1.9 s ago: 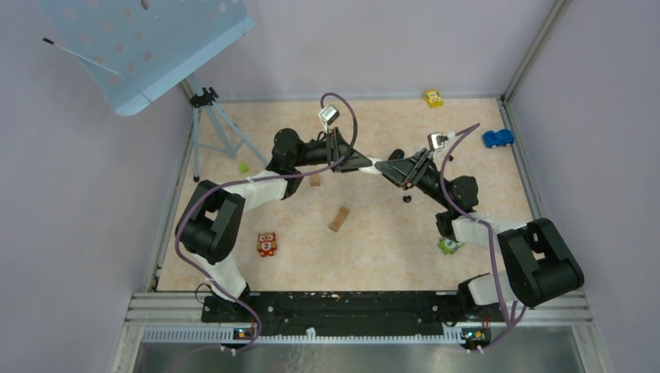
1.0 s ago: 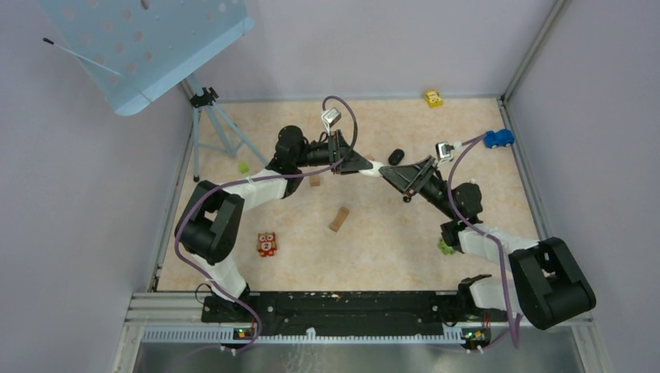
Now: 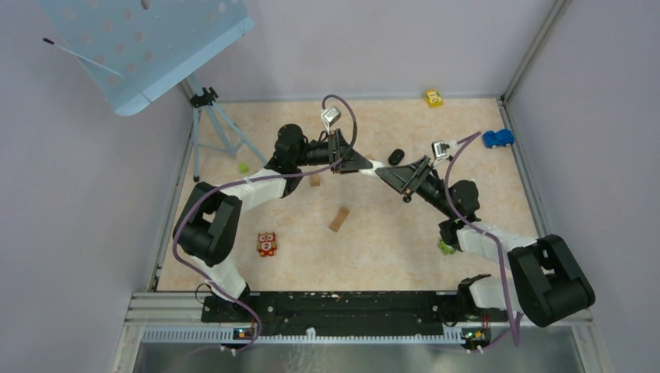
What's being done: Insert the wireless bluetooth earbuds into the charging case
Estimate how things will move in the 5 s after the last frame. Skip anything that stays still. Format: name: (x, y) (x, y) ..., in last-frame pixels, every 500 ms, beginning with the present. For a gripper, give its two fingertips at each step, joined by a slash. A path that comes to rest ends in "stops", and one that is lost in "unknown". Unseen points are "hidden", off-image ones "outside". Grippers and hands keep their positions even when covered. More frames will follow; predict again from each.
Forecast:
white earbud charging case: (372, 168) (371, 167) (368, 179) (365, 194) (366, 204) (367, 207) (367, 208) (367, 208) (367, 207) (367, 205) (366, 198)
robot's left gripper: (372, 166)/(372, 164) (371, 165)/(372, 164) (366, 175)/(367, 175) (356, 195)/(358, 194) (357, 198)/(359, 196) (366, 204)/(367, 202) (368, 203)/(369, 202) (368, 204)/(369, 203) (368, 205)/(370, 204) (369, 205)/(369, 205) (367, 197)/(367, 197)
robot's right gripper: (376, 169)/(376, 170) (375, 168)/(374, 169) (371, 185)/(370, 185) (371, 193)/(371, 191) (373, 203)/(372, 202) stops

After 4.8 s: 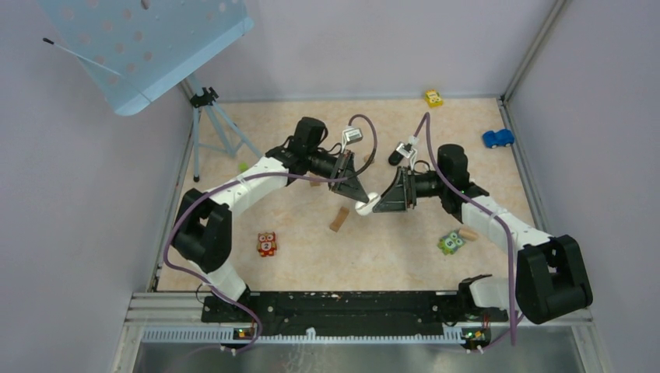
white earbud charging case: (367, 204) (365, 187) (363, 169) stops
robot's left gripper: (368, 200)/(368, 200) (364, 184)/(364, 184) (362, 167)/(362, 167) (362, 167)/(362, 167) stops
robot's right gripper: (373, 208)/(373, 205) (370, 200)/(375, 199) (366, 176)/(374, 178) (369, 166)/(379, 171) (372, 172)/(383, 178) (372, 165)/(380, 170) (367, 159)/(370, 163) (365, 163)/(365, 164) stops

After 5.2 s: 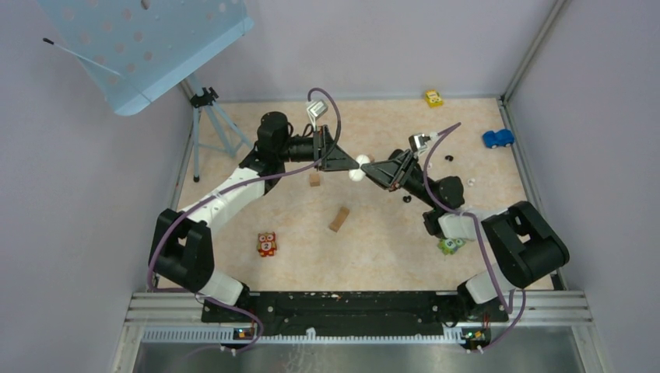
robot's left gripper: (356, 165)/(358, 164) (349, 165)/(350, 164) (347, 166)/(349, 164) (353, 173)/(355, 171) (354, 174)/(355, 173) (354, 174)/(355, 173) (344, 160)/(345, 160) (343, 164)/(345, 164) stops
robot's right gripper: (361, 165)/(360, 166) (361, 170)/(359, 171) (361, 172)/(360, 173) (361, 172)/(360, 173) (361, 172)/(360, 173) (365, 170)/(358, 176) (377, 161)/(384, 169) (352, 167)/(370, 177) (351, 166)/(365, 174) (350, 168)/(359, 173) (349, 169)/(358, 173)

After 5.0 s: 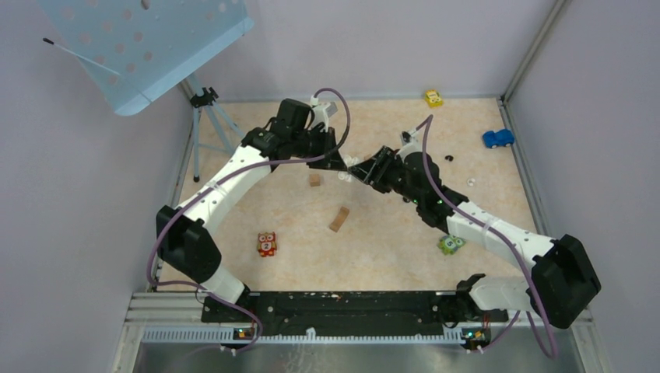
white earbud charging case: (349, 168) (351, 167) (356, 165) (359, 166) (359, 170) (359, 170) (360, 178) (365, 236) (385, 268) stops
robot's left gripper: (344, 168)/(345, 168) (336, 167)/(348, 168) (337, 163)/(356, 166) (326, 149)/(343, 149) (341, 166)/(350, 162) (353, 173)/(360, 170) (353, 169)/(360, 167) (349, 166)/(359, 165) (330, 182)/(347, 180) (323, 184)/(343, 181) (321, 196)/(341, 192)
robot's right gripper: (349, 169)/(357, 173) (353, 169)/(355, 170) (360, 165)/(361, 166) (364, 165)/(365, 166) (361, 170)/(362, 171) (361, 170)/(361, 171) (361, 170)/(362, 170) (362, 170)/(362, 170) (371, 201)/(383, 203) (374, 255)/(395, 257) (375, 264)/(392, 268)

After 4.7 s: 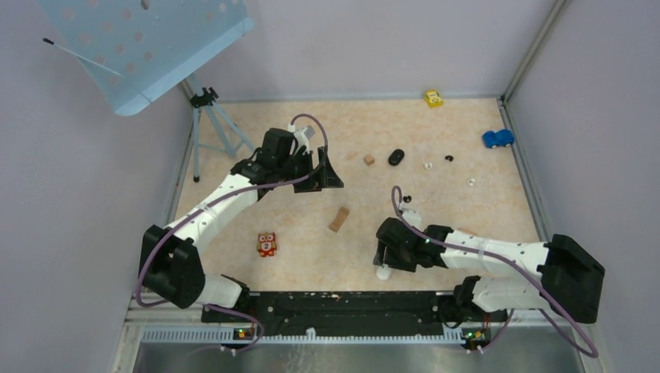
white earbud charging case: (385, 269) (385, 262) (390, 242) (377, 237) (371, 234) (372, 233) (371, 235) (370, 240) stops
robot's left gripper: (322, 188)/(342, 184) (321, 198)/(341, 194) (319, 200)/(340, 197) (316, 199)/(337, 197) (311, 203)/(334, 201) (302, 199)/(327, 197) (303, 197)/(327, 195) (306, 195)/(330, 192) (311, 199)/(334, 194) (325, 202)/(341, 195) (322, 216)/(334, 203)
robot's right gripper: (375, 261)/(394, 265) (376, 262)/(386, 265) (387, 236)/(396, 240) (371, 230)/(386, 237) (353, 214)/(365, 217) (369, 229)/(394, 226) (362, 245)/(387, 232) (361, 243)/(384, 227) (361, 247)/(382, 232) (359, 246)/(377, 234) (357, 244)/(377, 232)

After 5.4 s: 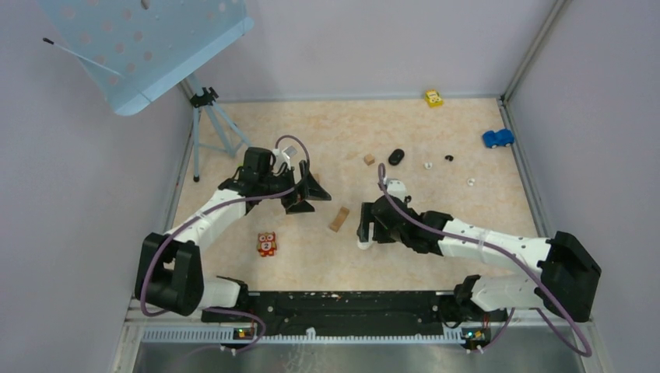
white earbud charging case: (367, 238) (366, 240) (366, 240) (361, 236) (367, 226) (372, 217) (361, 217) stops
robot's left gripper: (315, 208)/(330, 197) (313, 205)/(328, 195) (312, 205)/(328, 196) (312, 206)/(328, 196) (319, 211)/(332, 203) (339, 221)/(348, 216) (354, 219)/(359, 215) (355, 219)/(360, 215) (329, 210)/(340, 202) (315, 207)/(330, 197) (315, 208)/(329, 198)
robot's right gripper: (360, 231)/(382, 231) (366, 239)/(381, 244) (365, 237)/(373, 241) (364, 234)/(366, 236) (378, 233)/(379, 233) (378, 217)/(379, 217) (367, 217)/(368, 218) (367, 215)/(367, 215) (368, 213)/(384, 214) (363, 226)/(379, 214) (360, 218)/(367, 212)

